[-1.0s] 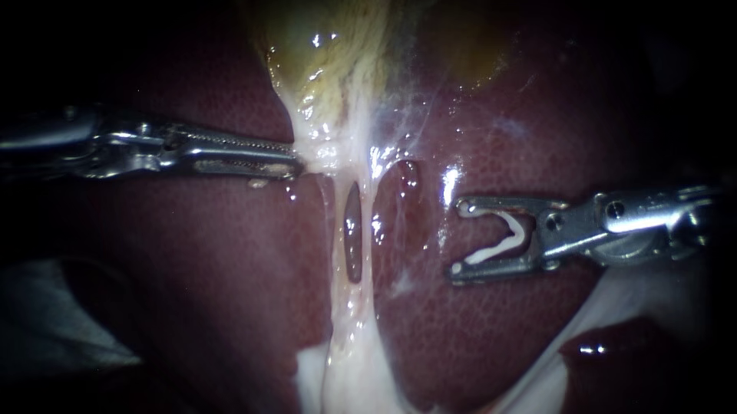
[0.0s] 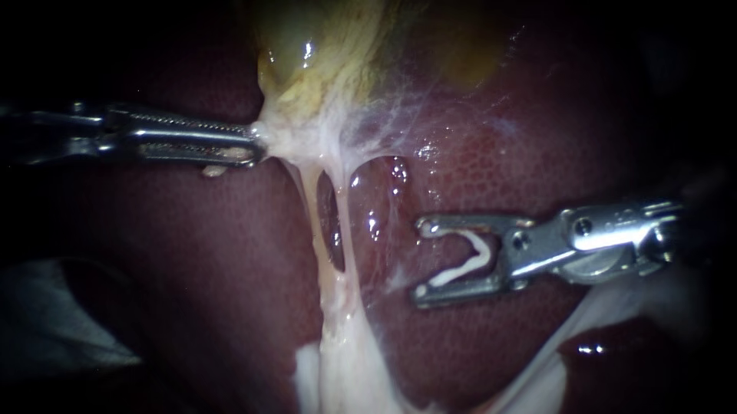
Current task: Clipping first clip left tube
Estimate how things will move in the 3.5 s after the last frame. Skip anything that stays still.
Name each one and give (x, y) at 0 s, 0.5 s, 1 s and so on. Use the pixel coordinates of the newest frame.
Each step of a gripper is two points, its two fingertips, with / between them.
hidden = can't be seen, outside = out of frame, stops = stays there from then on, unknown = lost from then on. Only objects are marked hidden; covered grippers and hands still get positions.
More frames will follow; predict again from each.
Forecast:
white surgical clip: (462, 255) (393, 268) (379, 274) (361, 279) (330, 286) (324, 303) (322, 309) (313, 304)
beige tube (cystic duct): (317, 230) (317, 230) (317, 230) (313, 231) (302, 236) (311, 242) stops
right gripper: (420, 227)/(416, 298) (355, 239)/(344, 307) (343, 245)/(333, 310) (327, 250)/(318, 313) (297, 258)/(289, 324) (279, 283)/(283, 343) (277, 301)/(282, 342) (268, 300)/(269, 322)

